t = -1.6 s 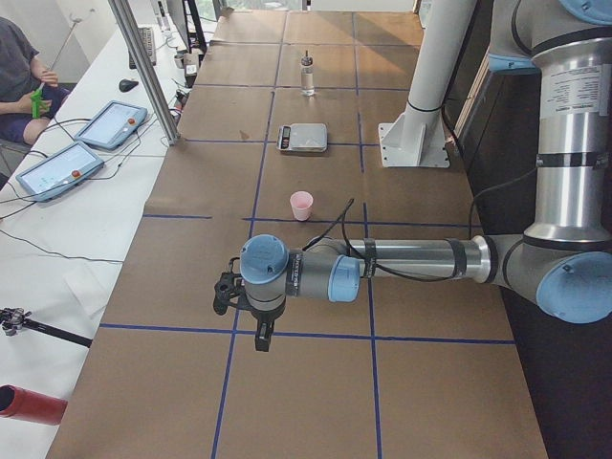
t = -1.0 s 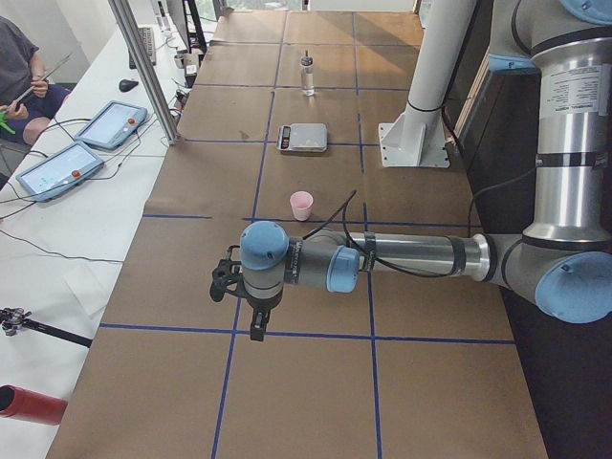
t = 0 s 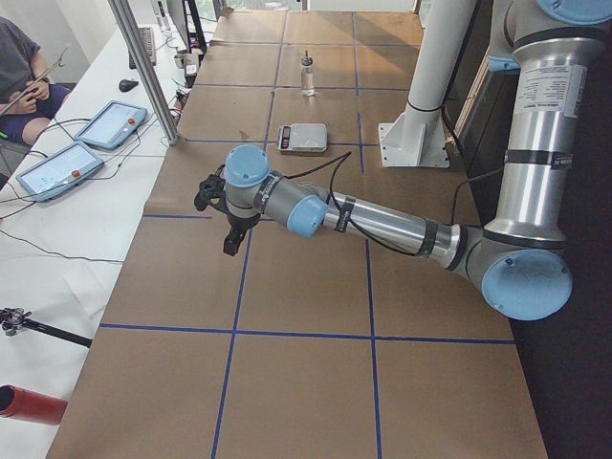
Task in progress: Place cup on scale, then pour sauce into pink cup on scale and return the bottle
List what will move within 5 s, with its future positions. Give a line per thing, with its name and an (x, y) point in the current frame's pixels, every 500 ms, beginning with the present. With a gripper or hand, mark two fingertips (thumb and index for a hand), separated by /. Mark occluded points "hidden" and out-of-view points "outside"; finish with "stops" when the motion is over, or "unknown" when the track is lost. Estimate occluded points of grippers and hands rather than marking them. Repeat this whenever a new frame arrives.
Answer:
pink cup: hidden hidden hidden (301, 206) (301, 206) (301, 200) (299, 168) (296, 135) (298, 123) (303, 124) (307, 125)
long reacher stick with green handle: (27, 91) (28, 90) (29, 89) (30, 88) (22, 78) (14, 70) (20, 78) (26, 87) stops
human hand on the left: (28, 95)/(35, 101) (27, 95)/(35, 102) (27, 96)/(35, 102) (27, 96)/(35, 102) (26, 94)/(35, 100) (25, 92)/(34, 99) (25, 95)/(34, 101) (26, 97)/(34, 103) (25, 100)/(33, 105) (23, 102)/(31, 107) (21, 105)/(29, 109)
human hand on the right: (34, 81)/(28, 89) (35, 81)/(31, 89) (36, 80)/(34, 89) (36, 79)/(37, 89) (35, 72)/(40, 79) (34, 65)/(43, 70) (35, 70)/(42, 76) (37, 75)/(41, 83) (40, 76)/(44, 85) (45, 76)/(49, 85) (50, 76)/(54, 85)
robot's left gripper: (233, 252)/(248, 224) (264, 222)/(270, 196) (292, 218)/(289, 196) (303, 220)/(299, 200) (309, 222)/(306, 205) (307, 213)/(306, 210) (296, 184)/(296, 183) (302, 129)/(301, 129) (314, 122)/(314, 122) (314, 125)/(314, 125) (315, 130)/(312, 125)

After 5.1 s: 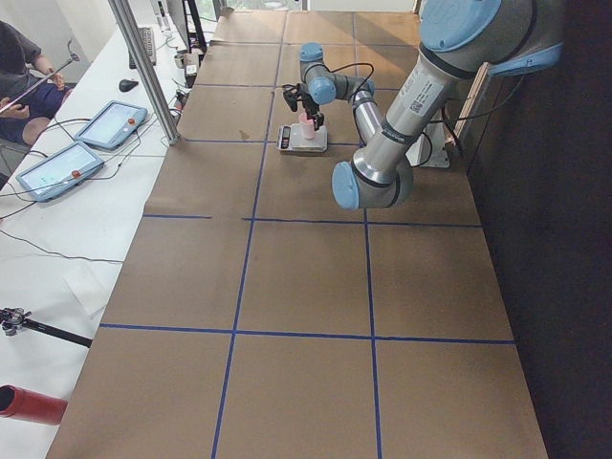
clear glass sauce bottle: hidden hidden (307, 76) (307, 76) (307, 76) (307, 76) (307, 76) (307, 76) (305, 75) (300, 72) (293, 67)
human hand on the left: (20, 105)/(29, 109) (20, 104)/(29, 109) (20, 103)/(29, 108) (21, 101)/(30, 106) (21, 98)/(30, 104) stops
human hand on the right: (51, 76)/(55, 85) (51, 76)/(56, 86) (52, 76)/(56, 86) (45, 73)/(49, 85) (41, 73)/(45, 85) (40, 75)/(43, 87) (39, 77)/(39, 89) (37, 76)/(37, 87) stops
robot's left gripper: (316, 130)/(311, 122) (308, 113)/(301, 95) (286, 108)/(280, 89) (261, 121)/(260, 102) (230, 157)/(238, 138) (226, 175)/(237, 156) stops
robot's right gripper: (298, 2)/outside (297, 0)/outside (311, 8)/(313, 5) (322, 31)/(326, 25) (330, 58)/(332, 48) (322, 77)/(321, 65) (317, 84)/(315, 71) (310, 84)/(309, 71) (305, 85)/(304, 72) (301, 84)/(300, 75) (293, 76)/(291, 66)

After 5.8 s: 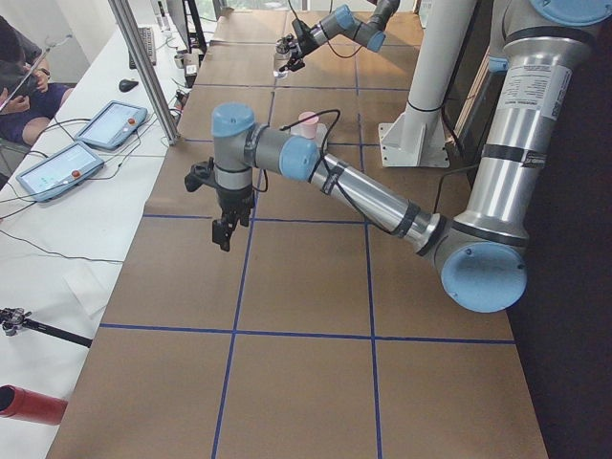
clear glass sauce bottle: (281, 59) (286, 65) (290, 72) (293, 79) (293, 77) (292, 74) (293, 74) (293, 75) (294, 79) stops
robot's left gripper: (226, 250)/(244, 228) (233, 293)/(250, 266) (232, 295)/(249, 268) (233, 300)/(250, 272) (234, 304)/(250, 275) (233, 304)/(250, 275) (231, 301)/(248, 273) stops
robot's right gripper: (280, 70)/(275, 57) (285, 75)/(280, 60) (290, 86)/(286, 71) (289, 85)/(286, 72) (287, 77)/(284, 66) (286, 73)/(283, 64) (287, 73)/(284, 62) (289, 76)/(286, 64) (290, 85)/(287, 71) (293, 90)/(290, 74) (295, 87)/(293, 75)

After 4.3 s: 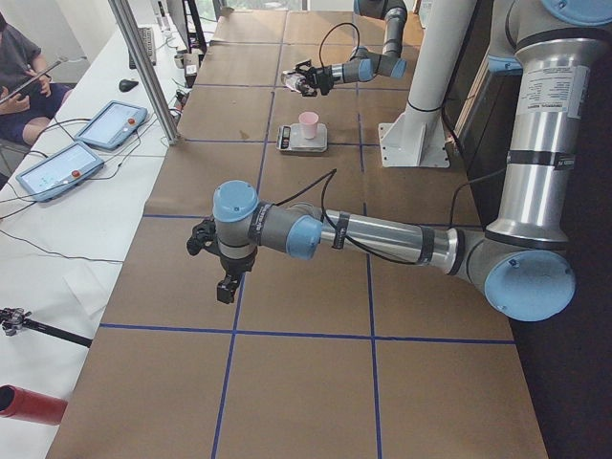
clear glass sauce bottle: (295, 81) (297, 79) (299, 76) (298, 71) (297, 65) (298, 66) (300, 68) stops
human hand on the right: (38, 76)/(41, 86) (38, 74)/(40, 84) (37, 74)/(39, 83) (35, 73)/(37, 84) (33, 73)/(35, 84) (31, 73)/(33, 85) (30, 75)/(32, 85) stops
robot's left gripper: (231, 299)/(247, 271) (230, 299)/(246, 271) (227, 296)/(244, 268) (226, 294)/(243, 266) (225, 293)/(243, 266) (225, 293)/(243, 265) (225, 292)/(242, 264) (224, 292)/(241, 264) (223, 292)/(241, 264) (221, 290)/(239, 263) (220, 288)/(238, 261)
robot's right gripper: (292, 89)/(288, 74) (295, 88)/(292, 74) (294, 86)/(293, 76) (291, 74)/(293, 66) (292, 72)/(294, 65) (294, 73)/(297, 66) (297, 77)/(299, 70) (298, 78)/(300, 70) (299, 78)/(302, 68) (304, 79)/(306, 70) (323, 79)/(326, 68)

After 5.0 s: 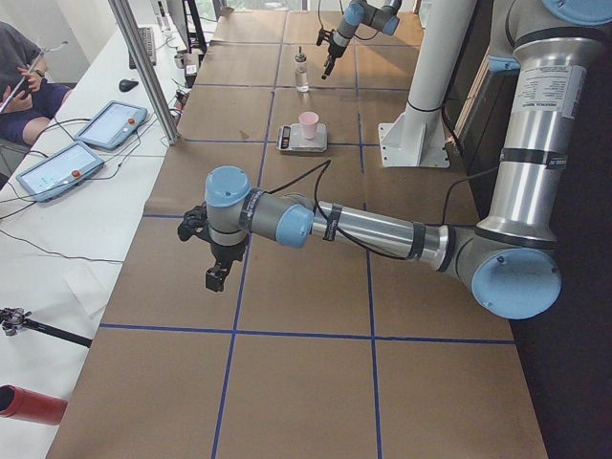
robot's left gripper: (220, 288)/(238, 261) (221, 289)/(239, 262) (222, 289)/(239, 262) (220, 287)/(238, 260) (222, 290)/(240, 263) (237, 319)/(254, 289) (249, 359)/(266, 326) (246, 345)/(261, 311) (250, 344)/(262, 309) (253, 346)/(265, 311) (253, 344)/(260, 308)
robot's right gripper: (322, 79)/(325, 68) (337, 70)/(341, 58) (327, 42)/(331, 34) (313, 22)/(315, 17) (308, 10)/(305, 5) (306, 7)/outside (303, 6)/outside (303, 7)/outside (304, 8)/(302, 1) (302, 8)/(301, 1) (299, 11)/(299, 3)

